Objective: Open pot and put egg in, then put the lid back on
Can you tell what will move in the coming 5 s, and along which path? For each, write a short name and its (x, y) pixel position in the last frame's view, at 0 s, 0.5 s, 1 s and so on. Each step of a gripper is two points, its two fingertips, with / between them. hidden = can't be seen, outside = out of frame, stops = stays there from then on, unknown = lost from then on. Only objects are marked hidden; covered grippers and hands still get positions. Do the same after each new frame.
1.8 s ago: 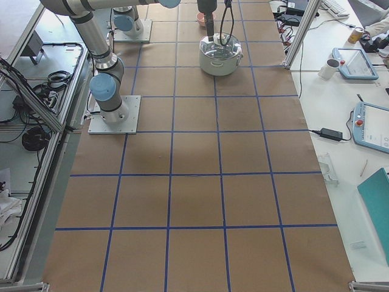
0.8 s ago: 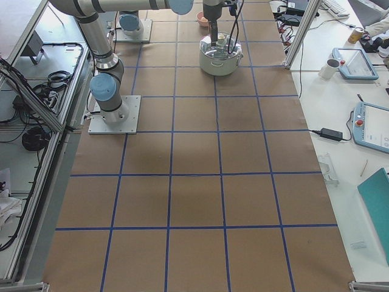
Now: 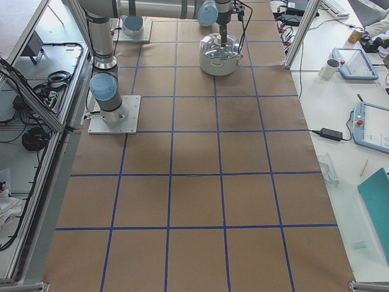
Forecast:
glass pot lid: (221, 47) (221, 47) (221, 47) (221, 47) (221, 47) (221, 48) (223, 49) (224, 51) (224, 56) (223, 61) (222, 66)
robot's left gripper: (207, 6)/(206, 13) (206, 12)/(205, 18) (205, 14)/(205, 20) (205, 16)/(204, 22) (205, 16)/(204, 22) (204, 18)/(203, 23) (204, 19)/(203, 23) (203, 15)/(203, 19) (208, 9)/(207, 14) (216, 17)/(216, 21) (220, 36)/(219, 41)
robot's right gripper: (222, 34)/(223, 46) (221, 37)/(221, 48) (223, 35)/(222, 46) (221, 33)/(219, 45) (220, 35)/(218, 45) (221, 38)/(220, 44) (222, 34)/(222, 40) (224, 40)/(225, 47) (223, 49)/(224, 55) (223, 55)/(224, 62) (222, 57)/(223, 64)

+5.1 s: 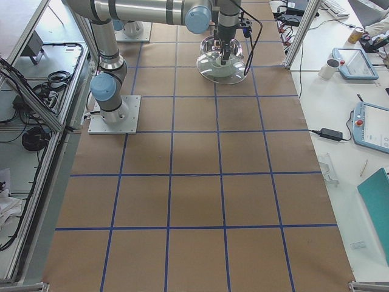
glass pot lid: (222, 67) (222, 69) (223, 69) (223, 67) (223, 64) (224, 60) (227, 49) (227, 43) (224, 42) (222, 44) (222, 44)
robot's left gripper: (219, 41)/(218, 46) (220, 49)/(218, 55) (221, 55)/(219, 60) (222, 53)/(218, 60) (219, 37)/(216, 45) (205, 2)/(205, 9) outside outside stops
robot's right gripper: (222, 57)/(224, 64) (223, 59)/(224, 67) (223, 59)/(224, 66) (222, 59)/(223, 66) (222, 57)/(223, 65) (224, 48)/(225, 55) (228, 38)/(228, 45) (229, 32)/(228, 39) (223, 32)/(222, 38) (221, 34)/(220, 40) (221, 34)/(219, 40)

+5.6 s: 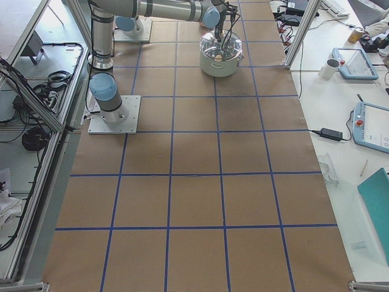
robot's right gripper: (221, 35)/(220, 41) (221, 37)/(220, 43) (221, 37)/(220, 43) (222, 35)/(221, 43) (225, 34)/(224, 44) (216, 32)/(216, 44) (200, 26)/(201, 39) (200, 27)/(203, 40) (201, 29)/(204, 42) stops

